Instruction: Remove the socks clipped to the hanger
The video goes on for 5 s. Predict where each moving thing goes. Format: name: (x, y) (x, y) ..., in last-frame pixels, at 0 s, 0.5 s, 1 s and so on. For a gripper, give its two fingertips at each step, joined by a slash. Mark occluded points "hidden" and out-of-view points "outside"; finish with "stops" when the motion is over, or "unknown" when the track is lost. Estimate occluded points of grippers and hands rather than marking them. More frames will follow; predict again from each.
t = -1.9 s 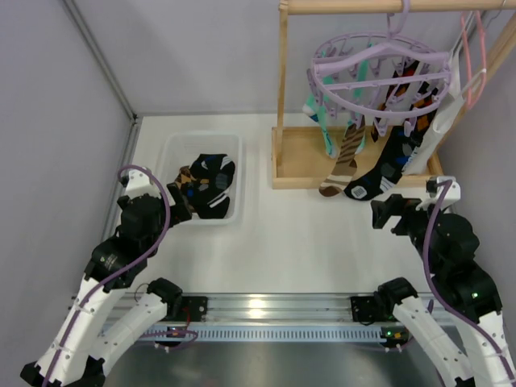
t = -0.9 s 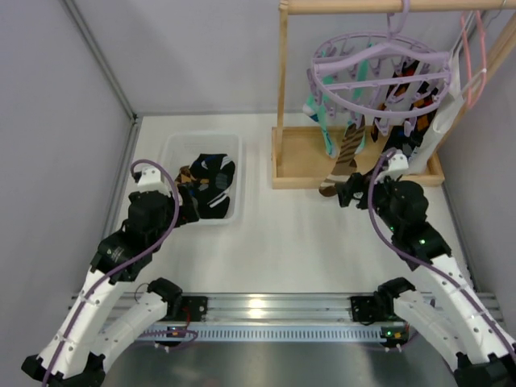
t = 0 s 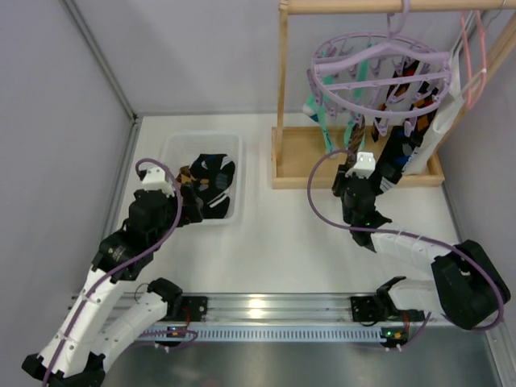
brown striped sock: (350, 157) (339, 159) (330, 167) (326, 167) hidden hidden (315, 219) (301, 215) (217, 179) (199, 180) (200, 179)
robot's left gripper: (170, 206)/(201, 202) (193, 179)/(221, 176) (290, 119)/(325, 129) (320, 106)/(352, 121) (332, 114)/(355, 127) (342, 112)/(344, 113) (325, 116)/(344, 125) (214, 146)/(252, 148) (144, 186)/(180, 179) (144, 200)/(179, 193) (165, 194)/(196, 188)
robot's right gripper: (340, 170)/(350, 170) (334, 170)/(335, 170) (318, 181)/(318, 181) (310, 182)/(311, 182) (306, 183)/(306, 183) (303, 185)/(304, 185) (315, 204)/(315, 204) (299, 201)/(299, 200) (210, 169)/(211, 169) (218, 186)/(236, 169) (326, 190)/(355, 181)

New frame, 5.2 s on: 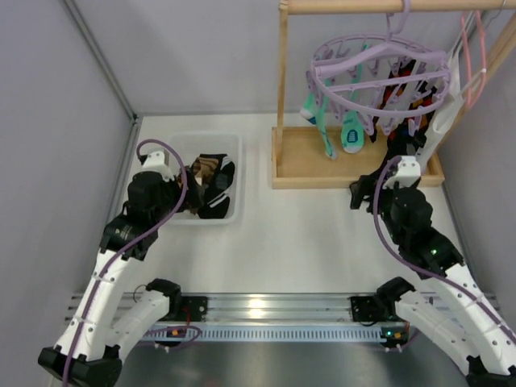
black patterned sock: (389, 166) (387, 166) (379, 165) (366, 165) (334, 171) (324, 168) (318, 171) (316, 172) (313, 192) (297, 207) (259, 187)
red argyle sock: (420, 115) (419, 115) (418, 117) (412, 129) (406, 140) (402, 144) (401, 148) (401, 148) (402, 149) (406, 149) (413, 146)
red argyle sock: (391, 98) (390, 98) (390, 98) (399, 105) (404, 124) (403, 132) (405, 133) (406, 133) (403, 132) (399, 128) (396, 116)
teal sock: (355, 106) (355, 106) (356, 106) (359, 107) (368, 110) (379, 114) (379, 113) (379, 113) (379, 112) (375, 111) (366, 112)
teal sock: (318, 114) (319, 114) (320, 112) (322, 105) (333, 106) (351, 103) (355, 102) (355, 102) (353, 102) (349, 103) (342, 106)
robot's left gripper: (173, 194)/(202, 189) (186, 196)/(213, 195) (192, 197)/(218, 197) (193, 197)/(219, 197) (229, 142)/(260, 145) (307, 102)/(342, 114) (329, 108)/(359, 122) (334, 113)/(350, 120) (339, 111)/(345, 114) (309, 115)/(340, 130) (162, 148)/(199, 140)
robot's right gripper: (353, 185)/(386, 184) (380, 177)/(413, 182) (372, 161)/(390, 158) (355, 175)/(356, 174) (322, 178)/(322, 178) (311, 181)/(311, 181) (309, 178)/(309, 178) (305, 179)/(306, 179) (316, 194)/(317, 194) (312, 209)/(313, 208) (262, 181)/(263, 180)

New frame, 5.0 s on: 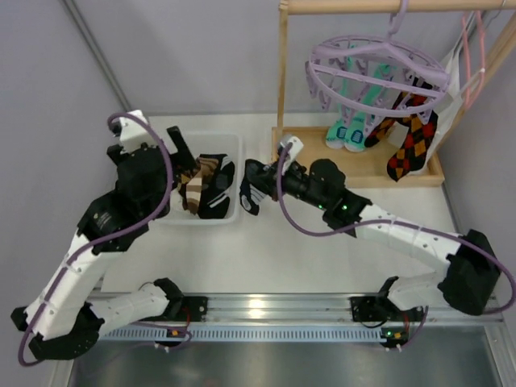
black patterned sock: (255, 185) (202, 163) (202, 178) (204, 175) (205, 174) (205, 174) (205, 174) (205, 174) hidden (205, 174) (205, 174)
red argyle sock: (414, 146) (410, 143) (411, 143) (407, 143) (405, 143) (404, 143) (403, 145) (381, 151) (339, 165) (327, 164) (320, 167)
red argyle sock: (396, 115) (402, 120) (403, 122) (404, 126) (402, 127) (402, 127) (401, 128) (398, 136) (390, 152) (383, 154) (378, 155)
teal sock: (365, 112) (365, 112) (368, 112) (374, 111) (376, 111) (376, 111) (376, 111) (376, 115) (379, 126) (391, 133) (400, 137)
teal sock: (341, 106) (341, 106) (342, 107) (345, 108) (345, 108) (345, 108) (345, 108) (349, 108) (359, 108) (381, 109) (385, 110)
purple round clip hanger: (378, 75) (377, 75) (377, 74) (376, 73) (375, 73) (376, 73) (375, 73) (371, 70) (364, 66) (371, 68) (370, 67)
robot's left gripper: (147, 153)/(184, 142) (111, 195)/(146, 182) (134, 206)/(168, 195) (136, 207)/(168, 195) (169, 203)/(201, 199) (173, 203)/(204, 200) (175, 203)/(206, 201) (185, 185)/(216, 185) (271, 127)/(307, 136) (317, 108)/(353, 121) (330, 106)/(358, 118)
robot's right gripper: (251, 176)/(251, 175) (188, 163)/(189, 163) (191, 191)/(199, 182) (222, 179)/(240, 161) (347, 173)/(378, 171) (395, 168)/(423, 178) (394, 161)/(402, 163) (363, 170)/(364, 170) (325, 179)/(325, 179) (311, 177)/(311, 177) (306, 180)/(306, 180)

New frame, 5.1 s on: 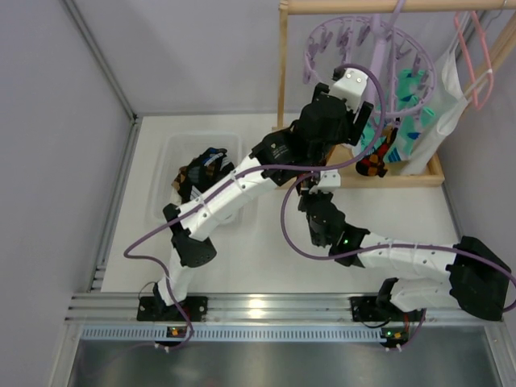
red argyle sock: (319, 168) (317, 168) (313, 175) (303, 194) (300, 202) (255, 190) (192, 176) (190, 181) (197, 174) (202, 170) (202, 170)
robot's left gripper: (332, 107)/(359, 119) (337, 112)/(355, 120) (339, 112)/(352, 117) (340, 111)/(349, 115) (300, 118)/(333, 130) (154, 140)/(189, 129) (108, 182)/(143, 165) (127, 202)/(160, 188) (134, 204)/(165, 190) (167, 205)/(198, 199) (172, 205)/(202, 201)
robot's right gripper: (305, 180)/(306, 180) (302, 178)/(303, 178) (300, 179)/(301, 179) (300, 188)/(300, 188) (306, 205)/(307, 204) (264, 185)/(265, 185) (187, 181)/(187, 181) (190, 196)/(204, 183) (222, 183)/(242, 167) (355, 171)/(388, 171) (378, 163)/(396, 165)

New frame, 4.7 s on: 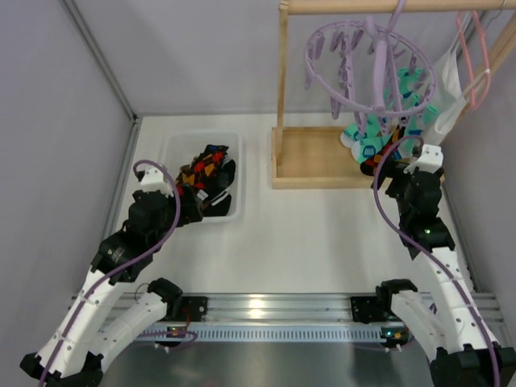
red argyle sock: (383, 155) (381, 156) (343, 159) (305, 165) (296, 166) (297, 165) (292, 188) (295, 205) (285, 200) (239, 183) (219, 182)
teal sock: (395, 139) (395, 139) (395, 145) (372, 150) (372, 156) stops
teal sock: (382, 110) (382, 110) (381, 111) (393, 124) (404, 140) stops
robot's left gripper: (170, 205)/(200, 200) (173, 205)/(203, 202) (183, 174)/(214, 170) (280, 118)/(318, 127) (314, 113)/(348, 127) (319, 108)/(343, 117) (331, 109)/(339, 112) (318, 108)/(344, 119) (230, 131)/(265, 133) (133, 169)/(169, 157) (134, 196)/(169, 186)
robot's right gripper: (380, 169)/(412, 175) (385, 162)/(388, 162) (342, 167)/(343, 167) (304, 169)/(305, 169) (297, 173)/(298, 173) (296, 173)/(296, 173) (294, 176)/(294, 176) (302, 197)/(303, 197) (297, 193)/(297, 193) (215, 159)/(215, 159) (194, 188)/(194, 188)

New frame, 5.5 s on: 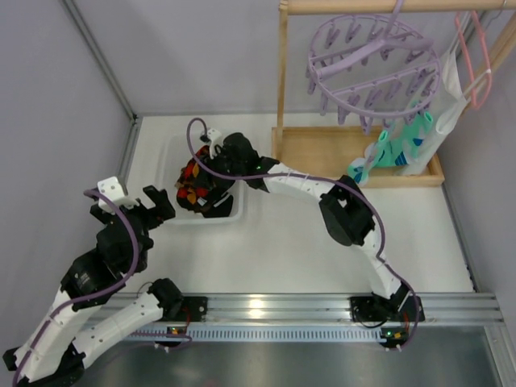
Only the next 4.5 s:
red argyle sock: (199, 181) (209, 177) (210, 177) (210, 177) (210, 177) (210, 177) hidden (210, 177) stops
teal sock: (372, 157) (372, 157) (372, 157) (371, 156) (371, 153) (371, 156) (352, 164) (326, 170) (317, 167) (315, 169)
teal sock: (406, 142) (406, 142) (406, 142) (407, 141) (411, 138) (416, 133) (406, 141) (383, 153) (381, 156) (378, 156)
robot's left gripper: (131, 202)/(164, 190) (142, 201)/(175, 193) (162, 203)/(194, 198) (165, 203)/(198, 200) (166, 203)/(199, 200) (201, 144)/(234, 143) (315, 116)/(353, 127) (329, 110)/(364, 123) (323, 99)/(350, 106) (331, 111)/(356, 119)
robot's right gripper: (193, 185)/(200, 178) (241, 185)/(262, 172) (347, 187)/(377, 188) (360, 176)/(379, 178) (369, 158)/(370, 159) (360, 150)/(361, 150) (336, 173)/(337, 173) (315, 172)/(315, 172) (310, 171)/(310, 171) (308, 172)/(309, 172)

